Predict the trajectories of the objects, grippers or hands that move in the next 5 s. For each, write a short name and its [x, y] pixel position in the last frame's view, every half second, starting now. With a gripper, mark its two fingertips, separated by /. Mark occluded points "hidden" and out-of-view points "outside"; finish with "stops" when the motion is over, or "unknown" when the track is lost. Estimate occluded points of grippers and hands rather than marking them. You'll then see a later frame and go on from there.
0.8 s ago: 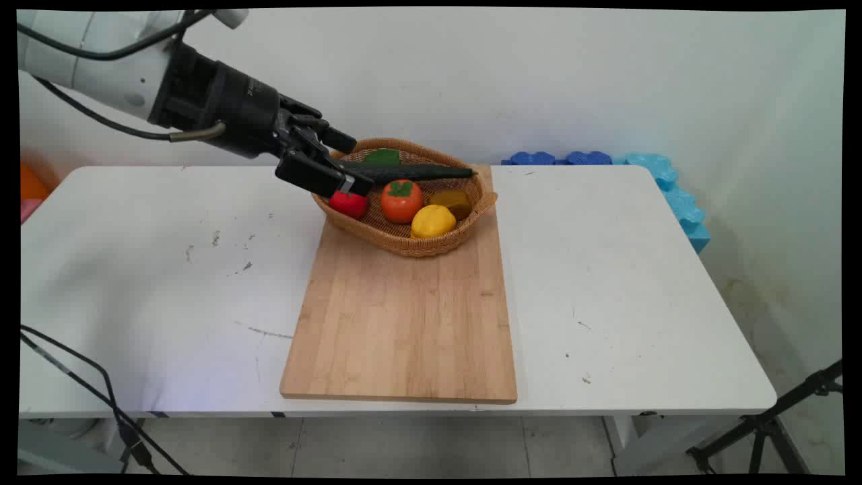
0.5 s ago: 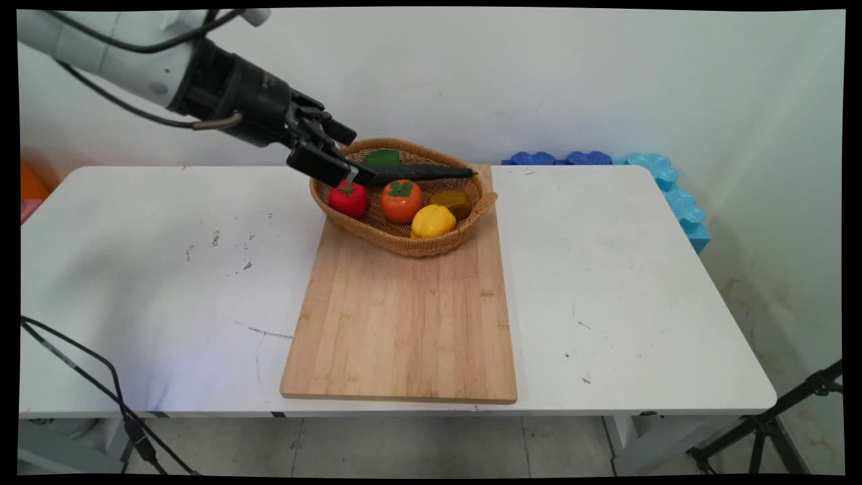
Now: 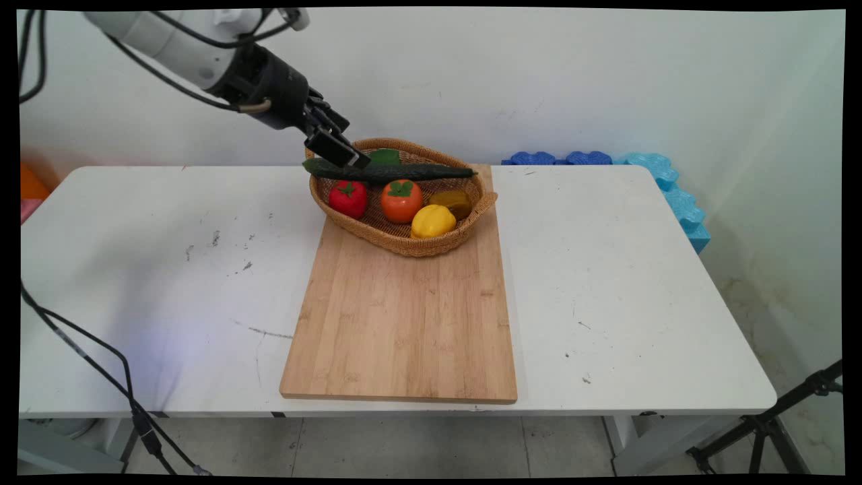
long dark green cucumber: [387, 171] [387, 171] [387, 171] [387, 171] [387, 171] [387, 170] [389, 161] [393, 144] [398, 130] [402, 170] [404, 240]
black two-finger gripper: [364, 163]/[346, 125] [359, 162]/[345, 130] [366, 168]/[355, 140] [373, 175]/[365, 150] [376, 182]/[370, 156] [377, 181]/[375, 165] [381, 171]/[378, 156] [384, 153]/[382, 138] [386, 139]/[385, 124] [385, 181]/[384, 163] [384, 253]/[387, 234]

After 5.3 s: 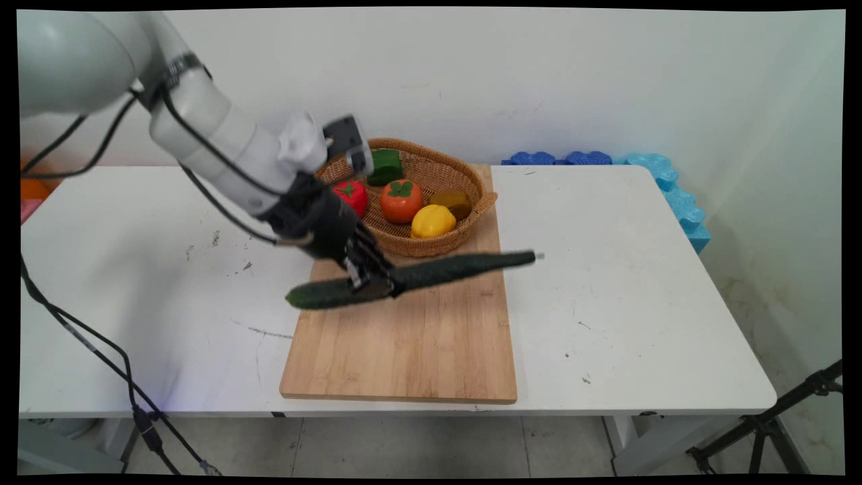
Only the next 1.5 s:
long dark green cucumber: [405, 279] [404, 314] [403, 339] [397, 352]
black two-finger gripper: [385, 292]/[389, 273] [385, 328]/[390, 308] [384, 353]/[389, 332] [386, 367]/[389, 334]

